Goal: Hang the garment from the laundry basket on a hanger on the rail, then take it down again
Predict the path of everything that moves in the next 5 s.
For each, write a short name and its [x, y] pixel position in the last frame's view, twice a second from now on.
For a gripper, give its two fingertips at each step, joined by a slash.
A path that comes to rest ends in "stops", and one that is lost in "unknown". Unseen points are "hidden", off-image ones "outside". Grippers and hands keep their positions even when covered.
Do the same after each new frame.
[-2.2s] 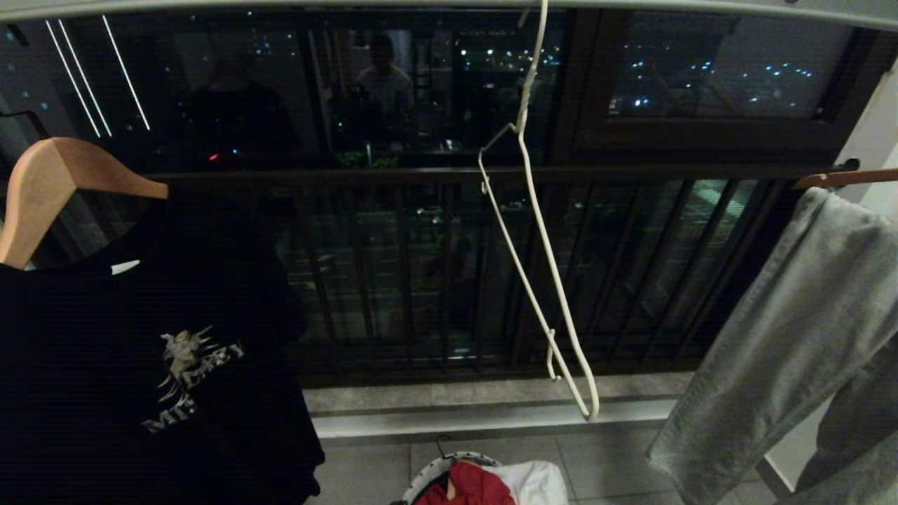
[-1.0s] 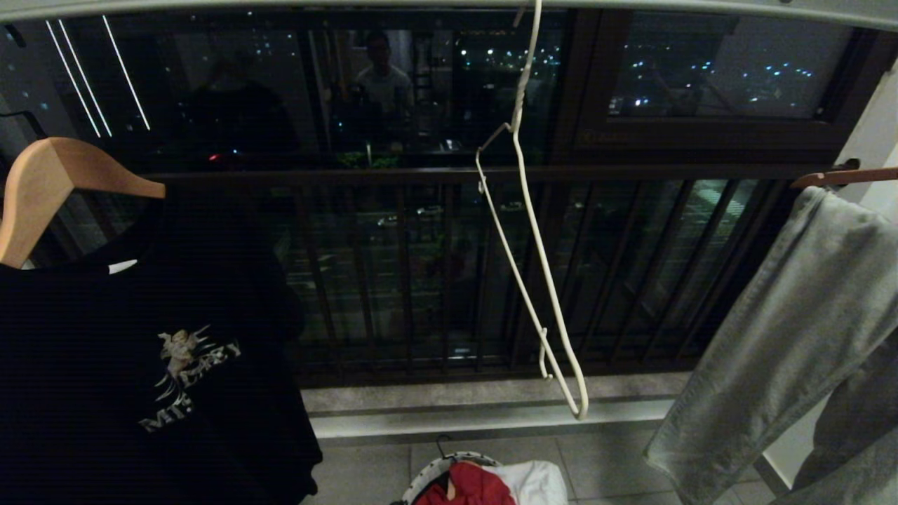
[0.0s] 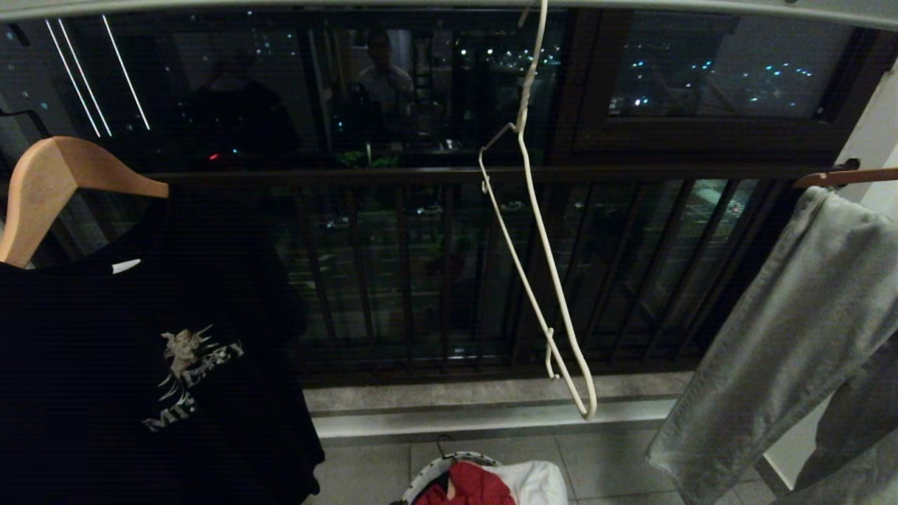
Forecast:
robot's right gripper: outside [801, 174]/[802, 174] [661, 155]/[663, 155] [600, 167]/[621, 166] [508, 212]/[597, 198] [470, 230]/[570, 211] [471, 249]/[569, 223] [479, 254]/[576, 225] [506, 246]/[551, 231] [521, 241]/[536, 236] [522, 240]/[538, 235]

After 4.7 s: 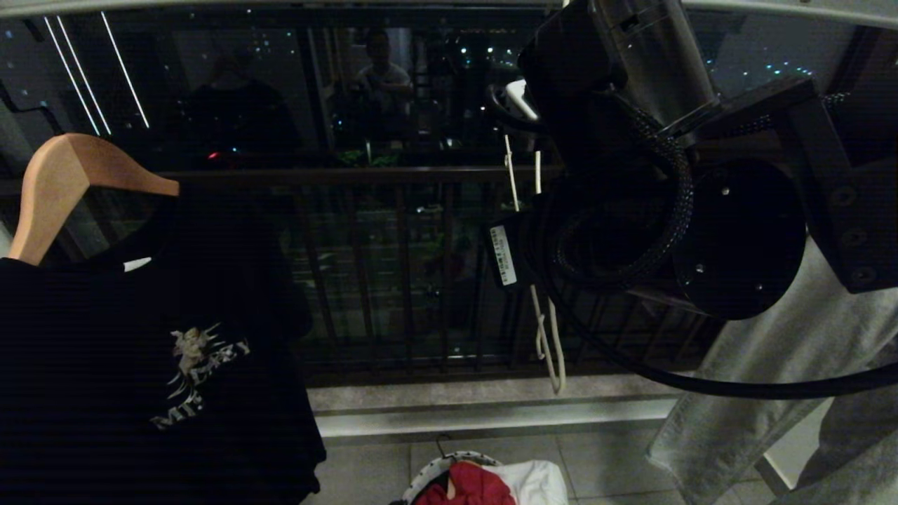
white wire hanger: [535, 223] [540, 219] [553, 220] [570, 217] [596, 207] [664, 196] [730, 230] [754, 312] [758, 348] [758, 372] [772, 337]
robot's right gripper: [521, 241]/[536, 236] [526, 236]/[541, 231] [539, 218]/[553, 214] [566, 204]/[572, 202] [579, 192]/[586, 190] [650, 178]/[657, 176] [814, 268]/[818, 265] [860, 399]/[862, 393] [833, 493]/[835, 486] [837, 452]/[840, 447] [834, 400]/[838, 396]

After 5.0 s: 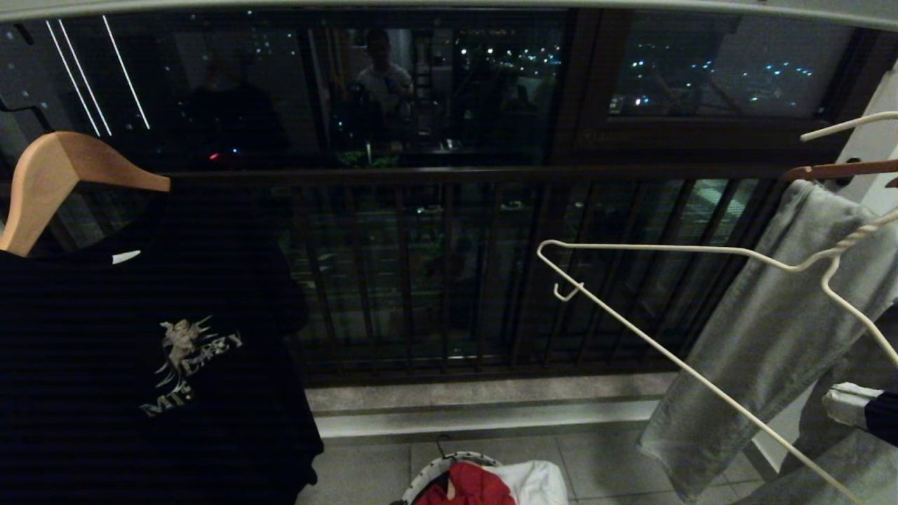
white wire hanger: [772, 337] [774, 324] [781, 316] [792, 311] [809, 311] [827, 311] [844, 315] [853, 324] [858, 331] [862, 331] [872, 316]
red printed garment: [460, 497] [460, 497] [460, 494] [460, 491] [460, 486] [459, 481] [457, 473] [455, 462] [453, 452] stops
robot's right gripper: [834, 400]/[838, 396] [832, 381]/[836, 378] [832, 369]/[837, 366] [849, 373]/[853, 370] [878, 386]/[882, 383] outside outside outside outside outside outside

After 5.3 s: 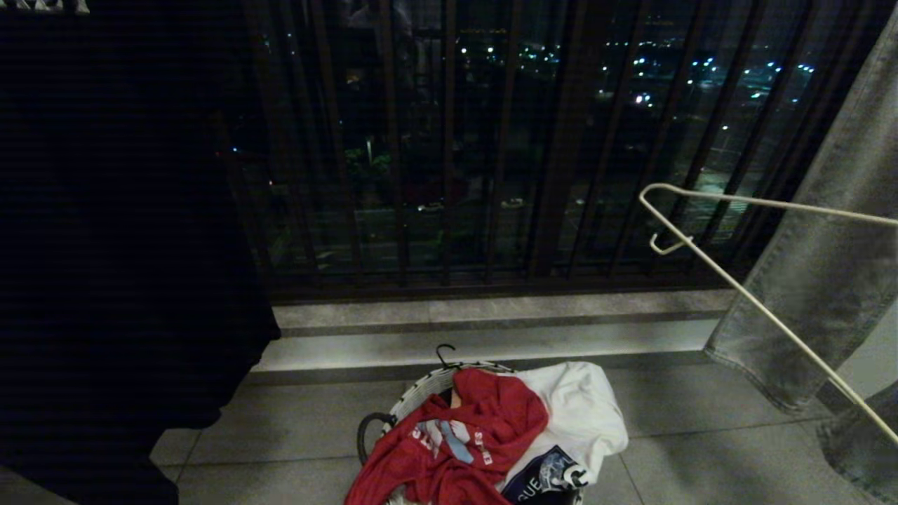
white wire hanger: [884, 299] [897, 216] [897, 174] [897, 168] [890, 187] [879, 210] [879, 193] [875, 180] [830, 233] [803, 261] [800, 264]
robot's left gripper: outside outside outside outside [162, 405]/[165, 407] [378, 320]/[380, 321] [477, 344]/[478, 345] [483, 365]/[484, 366] [472, 379]/[490, 389] [454, 399]/[492, 423] [452, 409]/[497, 439]
robot's right gripper: outside outside outside outside outside outside outside outside [880, 332]/[883, 331] [847, 340]/[851, 339] [846, 341]/[850, 339]

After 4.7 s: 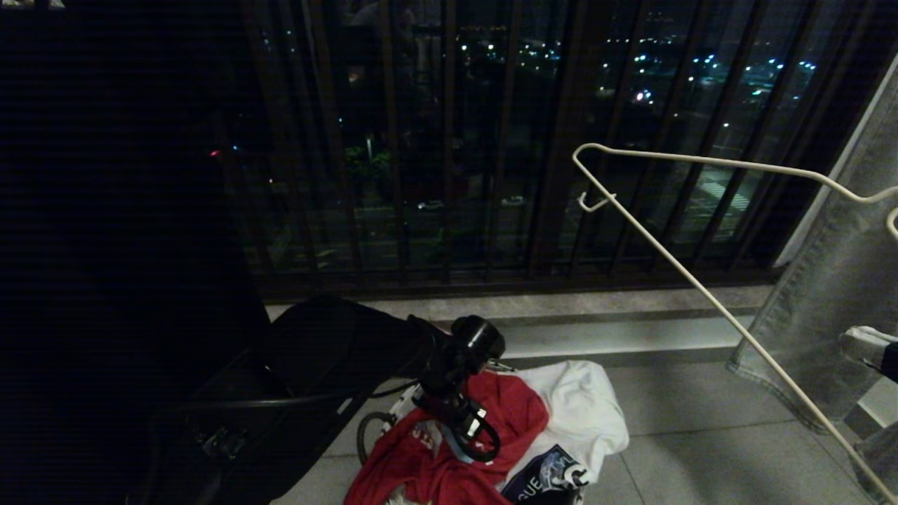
robot's left gripper: [449, 405]/[490, 432] [460, 413]/[510, 442] [456, 424]/[508, 457] [472, 425]/[503, 445] [487, 436]/[488, 437] [476, 431]/[498, 448] [468, 422]/[505, 459] [471, 411]/[510, 456] [472, 405]/[512, 451] [481, 419]/[500, 443] [473, 449]/[475, 451]

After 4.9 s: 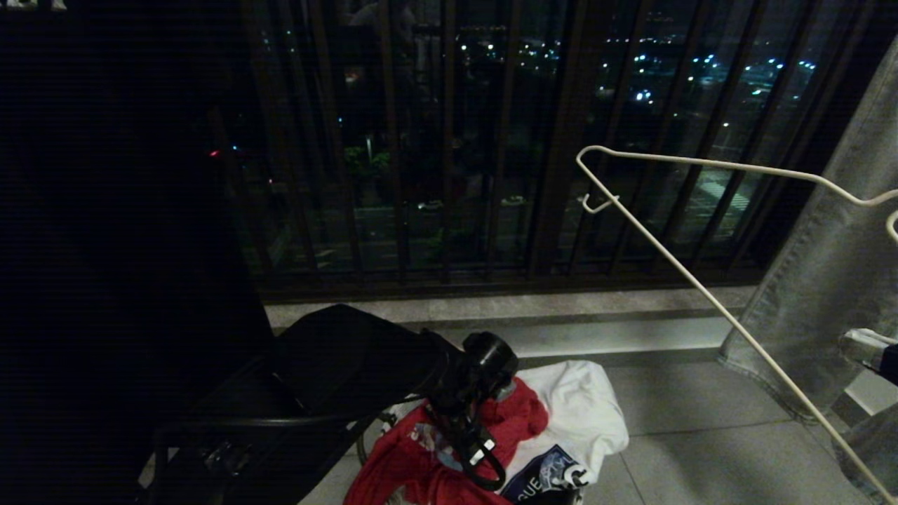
white wire hanger: [801, 267] [805, 263] [803, 265] [802, 267] [801, 268] [801, 268] [801, 269] [794, 275] [789, 279] stops
red printed garment: [450, 449] [446, 467] [444, 472] stops
robot's left gripper: [479, 441]/[481, 443] outside outside [445, 496]/outside [450, 457]/[501, 503] [460, 445]/[519, 490] [449, 437]/[502, 482] [413, 449]/[463, 497] [391, 447]/[444, 492] [396, 445]/[447, 492] [397, 452]/[447, 499]
robot's right gripper: [846, 343]/[849, 341] [851, 341]/[854, 339] [849, 342]/[853, 341] [846, 344]/[850, 342] [845, 345]/[849, 343] [846, 345]/[850, 343] [846, 345]/[849, 344] [837, 350]/[840, 348] [833, 352]/[836, 350] stops

